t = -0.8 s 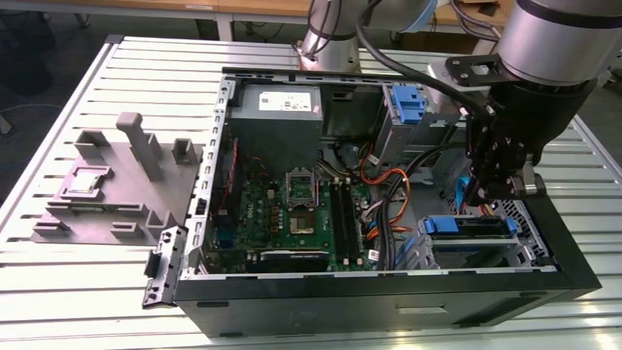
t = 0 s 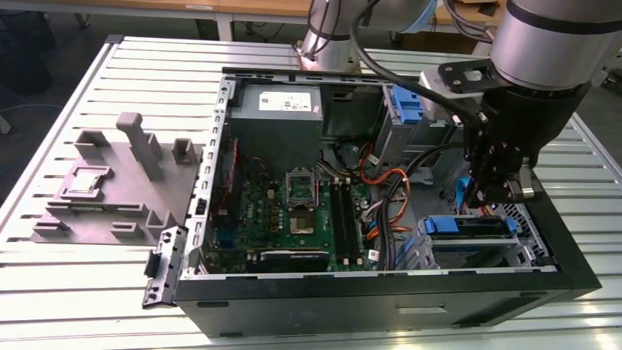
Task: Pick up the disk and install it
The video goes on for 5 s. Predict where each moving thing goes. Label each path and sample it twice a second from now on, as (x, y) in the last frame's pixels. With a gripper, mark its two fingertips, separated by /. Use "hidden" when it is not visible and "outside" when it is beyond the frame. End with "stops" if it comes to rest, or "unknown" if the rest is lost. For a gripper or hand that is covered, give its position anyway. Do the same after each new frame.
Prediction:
gripper: (475, 199)/(477, 203) (476, 203)/(478, 207) (478, 207)/(480, 211) (480, 211)/(482, 215) (479, 212)/(481, 217) (479, 214)/(481, 218) (478, 215)/(480, 219) (478, 215)/(480, 220) (479, 214)/(481, 219) stops

